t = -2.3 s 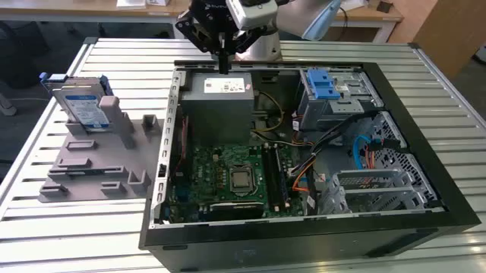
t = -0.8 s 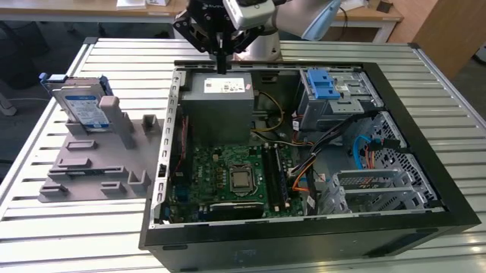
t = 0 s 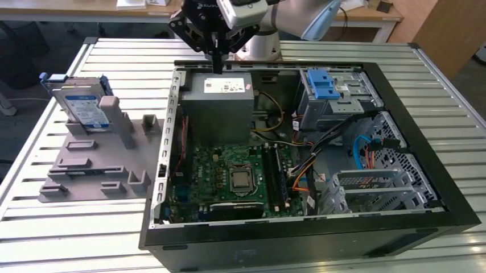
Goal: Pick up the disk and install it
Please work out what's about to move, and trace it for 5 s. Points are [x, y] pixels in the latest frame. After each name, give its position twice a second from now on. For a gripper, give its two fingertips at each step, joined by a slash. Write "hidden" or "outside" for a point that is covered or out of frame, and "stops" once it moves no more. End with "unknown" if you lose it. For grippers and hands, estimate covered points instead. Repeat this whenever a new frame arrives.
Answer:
gripper: [219, 72]/[219, 72] [218, 72]/[217, 72] [216, 72]/[216, 72] [214, 71]/[214, 71] [213, 71]/[213, 71] [212, 71]/[211, 71] [210, 71]/[210, 71] [208, 71]/[208, 71] [207, 71]/[206, 71] stops

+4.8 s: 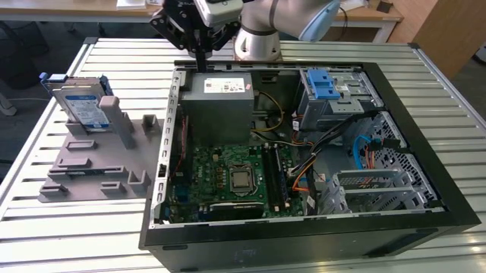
gripper: [204, 70]/[204, 70] [202, 70]/[202, 70] [201, 70]/[200, 70] [199, 70]/[199, 70] [197, 70]/[197, 70] [196, 70]/[195, 70] [194, 69]/[194, 69] [193, 69]/[192, 69] [191, 69]/[191, 69] stops

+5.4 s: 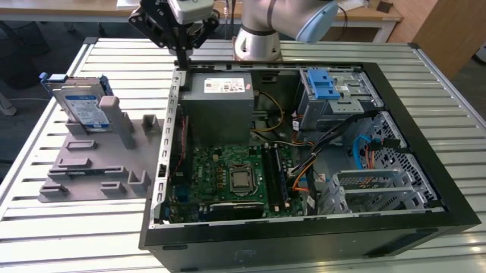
gripper: [186, 68]/[186, 68] [184, 68]/[184, 68] [183, 67]/[182, 67] [180, 67]/[180, 67] [179, 67]/[178, 67] [177, 66]/[176, 66] [175, 66]/[174, 66] [173, 65]/[172, 65] [171, 65]/[170, 65] [168, 65]/[168, 65] [166, 65]/[165, 65]

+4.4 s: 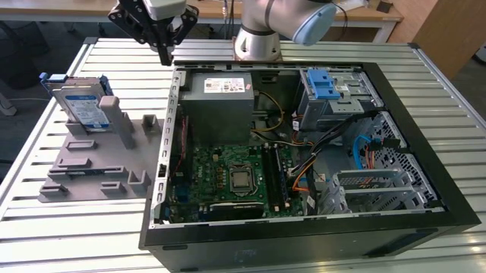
gripper: [169, 65]/[168, 65] [166, 65]/[166, 65] [163, 64]/[163, 64] [161, 64]/[161, 64] [158, 63]/[158, 63] [155, 62]/[155, 62] [151, 61]/[150, 61] [146, 61]/[146, 61] [141, 62]/[140, 62] [136, 62]/[136, 62] [132, 62]/[132, 62]

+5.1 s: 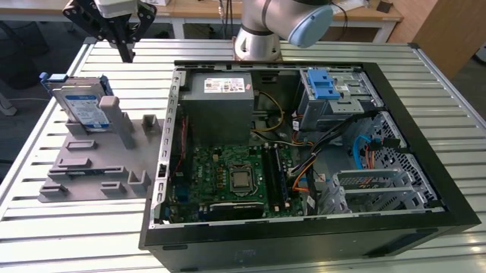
gripper: [131, 62]/[131, 62] [127, 62]/[126, 62] [122, 62]/[122, 62] [118, 62]/[117, 62] [113, 62]/[112, 62] [107, 62]/[107, 62] [102, 62]/[102, 62] [96, 62]/[96, 62] [91, 62]/[90, 62] [85, 62]/[85, 62] [80, 61]/[80, 61]

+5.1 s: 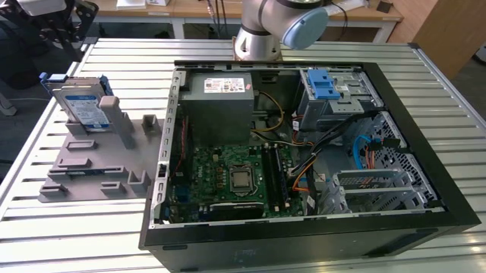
gripper: [79, 61]/[79, 61] [74, 61]/[73, 61] [68, 61]/[68, 61] [63, 61]/[63, 61] [57, 61]/[57, 61] [52, 60]/[52, 60] [47, 60]/[47, 60] stops

